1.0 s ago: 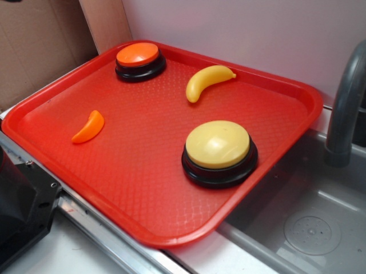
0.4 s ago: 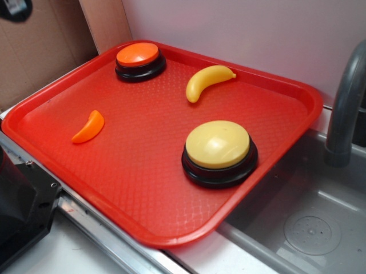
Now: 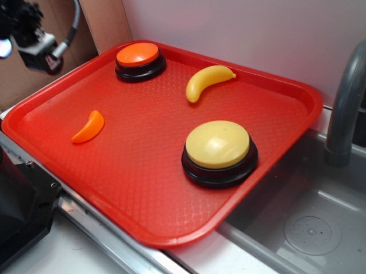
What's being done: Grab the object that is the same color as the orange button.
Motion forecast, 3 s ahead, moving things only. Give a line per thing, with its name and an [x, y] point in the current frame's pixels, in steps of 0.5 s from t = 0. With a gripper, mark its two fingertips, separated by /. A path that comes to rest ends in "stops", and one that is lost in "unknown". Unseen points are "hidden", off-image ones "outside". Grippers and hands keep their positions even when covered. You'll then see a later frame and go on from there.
orange toy fruit slice: [90, 128] [90, 128] [90, 128] [89, 128] [83, 129] [85, 94] [88, 59]
robot's right gripper: [11, 58]/[52, 70] [55, 98]/[94, 106] [65, 118]/[103, 124] [81, 129]/[116, 133] [82, 129]/[103, 132] [83, 123]/[101, 127] [94, 59]/[111, 65]

